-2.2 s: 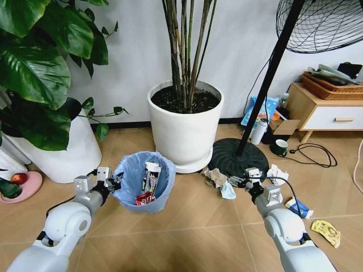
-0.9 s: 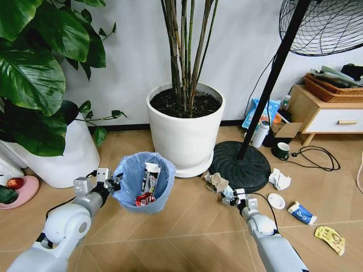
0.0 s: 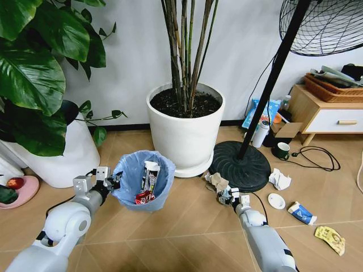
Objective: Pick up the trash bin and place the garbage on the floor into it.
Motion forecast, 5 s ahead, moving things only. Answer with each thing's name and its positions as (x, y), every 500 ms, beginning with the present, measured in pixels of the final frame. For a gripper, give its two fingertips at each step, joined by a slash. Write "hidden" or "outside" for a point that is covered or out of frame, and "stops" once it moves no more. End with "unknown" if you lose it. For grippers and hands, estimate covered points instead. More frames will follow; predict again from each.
trash bin with blue liner: (143, 181) (143, 180) (142, 181) (145, 185) (148, 188) (155, 186) (161, 181) (161, 180) (161, 179) (159, 179) (156, 178)
light blue face mask: (229, 195) (229, 193) (231, 192) (234, 176) (224, 153) (192, 141) (164, 146) (156, 160) (154, 177) (151, 181) (148, 181)
robot's left gripper: (122, 173)/(122, 173) (122, 173)/(122, 173) (121, 173)/(121, 173) (123, 176)/(123, 176) (126, 179)/(126, 179) (135, 174)/(135, 174) (142, 170)/(142, 170) (144, 168)/(144, 168) (142, 168)/(142, 168) (140, 168)/(140, 168) (131, 167)/(131, 167)
robot's right gripper: (233, 192)/(219, 193) (229, 191)/(223, 192) (229, 193)/(229, 193) (233, 185)/(233, 185) (231, 162)/(231, 162) (189, 143)/(189, 143) (160, 153)/(160, 153) (159, 158)/(154, 161) (165, 157)/(151, 167) (177, 146)/(159, 156) (226, 142)/(208, 147)

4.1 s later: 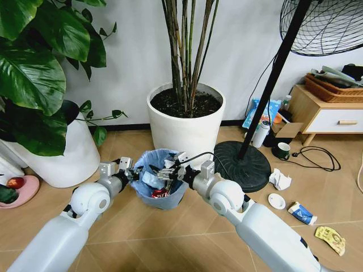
trash bin with blue liner: (161, 179) (158, 179) (155, 178) (153, 178) (153, 178) (152, 177) (153, 177) (153, 177) (152, 178) (151, 179) (150, 181)
light blue face mask: (153, 181) (150, 181) (147, 181) (145, 181) (144, 181) (144, 180) (145, 180) (145, 180) (144, 181) stops
crumpled brown and white paper: (217, 182) (217, 182) (217, 182) (217, 182) (217, 182) (217, 182) (216, 183) (213, 185) (214, 186) (215, 171) (216, 156)
robot's left gripper: (142, 168)/(142, 168) (137, 168)/(137, 168) (131, 167)/(131, 167) (132, 168)/(132, 168) (132, 169)/(132, 169) (132, 168)/(132, 168) (133, 168)/(133, 168) (133, 168)/(133, 168) (132, 169)/(132, 169) stops
robot's right gripper: (167, 156)/(151, 166) (184, 143)/(166, 152) (236, 149)/(219, 154) (236, 175)/(221, 179) (225, 178)/(211, 182) (221, 173)/(207, 177) (218, 177)/(207, 181) (212, 179)/(210, 180) (212, 181)/(212, 181) (215, 170)/(215, 170) (215, 151)/(215, 151)

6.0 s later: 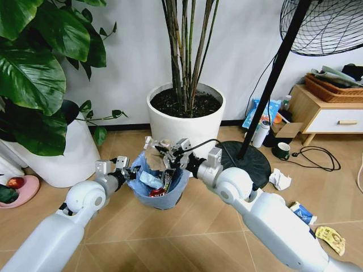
crumpled brown and white paper: (158, 154) (160, 160) (161, 166) (163, 173) stops
yellow snack pouch: (331, 240) (331, 240) (331, 240) (331, 240) (331, 240) (331, 240) (327, 240) (322, 240) (317, 240) (299, 241) (282, 241)
blue and white paper cup: (302, 214) hidden hidden hidden (302, 214) (302, 214) (298, 214) (294, 214) (290, 214) (274, 214) (258, 215)
robot's right gripper: (157, 147)/(157, 148) (161, 149)/(152, 155) (169, 143)/(152, 155) (205, 137)/(187, 145) (236, 153)/(218, 159) (248, 169)/(229, 173) (254, 172)/(234, 175) (254, 174)/(234, 177) (254, 175)/(234, 177) stops

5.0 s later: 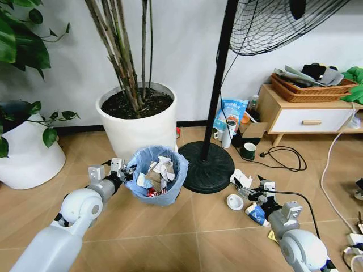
crumpled brown and white paper: (161, 173) (161, 173) (162, 173) (164, 173) (166, 172) (167, 171) stops
yellow snack pouch: (282, 241) (263, 242) (249, 243) (247, 243) (247, 243) (247, 243) (247, 242) (246, 242) (245, 240) (250, 231) (256, 198)
blue and white paper cup: (258, 215) (240, 215) (227, 215) stops
robot's right gripper: (256, 176)/(236, 178) (257, 177)/(237, 180) (259, 179)/(238, 181) (271, 197)/(251, 202) (270, 222)/(254, 231) (262, 233)/(247, 244) (256, 231)/(242, 240) (252, 235)/(238, 242) (246, 237)/(240, 240) (244, 236)/(244, 236) (259, 201)/(259, 201)

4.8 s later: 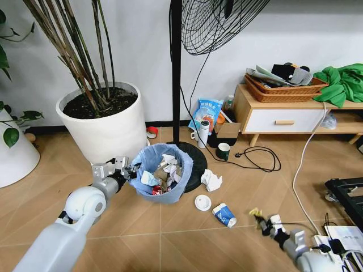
trash bin with blue liner: (161, 173) (163, 172) (168, 169) (171, 166) (171, 165) (170, 164) (168, 165) (166, 165) stops
light blue face mask: (150, 179) (152, 177) (158, 173) (161, 170) (161, 169) (161, 169) (158, 169) (153, 169) (149, 169) stops
crumpled brown and white paper: (168, 171) (170, 170) (176, 166) (177, 164) (177, 162) (176, 162) (175, 162) (172, 163) stops
yellow snack pouch: (258, 219) (254, 166) (228, 135) (193, 129) (172, 139) (168, 147) (163, 155) (157, 164) (151, 172) stops
robot's left gripper: (140, 165)/(140, 165) (143, 163)/(143, 163) (148, 158)/(148, 158) (152, 155)/(152, 155) (151, 154)/(151, 154) (151, 153)/(151, 153) (150, 154)/(150, 154) (146, 155)/(146, 155) stops
robot's right gripper: (252, 220)/(252, 220) (253, 167)/(253, 167) (232, 126)/(232, 126) (184, 122)/(184, 122) (168, 140)/(168, 140) (172, 137)/(164, 145) (177, 131)/(163, 145) (214, 121)/(199, 131) (237, 149)/(220, 157) (239, 195)/(225, 202) (234, 206)/(220, 214)

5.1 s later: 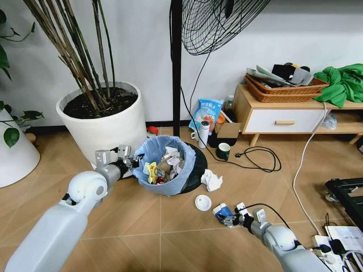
yellow snack pouch: (152, 173) (153, 172) (154, 172) (154, 173) (154, 177) (157, 176) (159, 173) (160, 171) (155, 171) (150, 172) (146, 171)
blue and white paper cup: (225, 215) (225, 213) (226, 213) (227, 206) (235, 168) (210, 131) (174, 131) (168, 150) (164, 159) (161, 165) (158, 167)
robot's right gripper: (233, 206)/(219, 214) (228, 210)/(218, 216) (224, 212)/(220, 214) (226, 206)/(224, 207) (233, 166)/(233, 166) (216, 128)/(216, 128) (175, 130)/(174, 130) (175, 138)/(171, 142) (185, 129)/(173, 139) (217, 133)/(201, 140) (223, 174)/(208, 179)

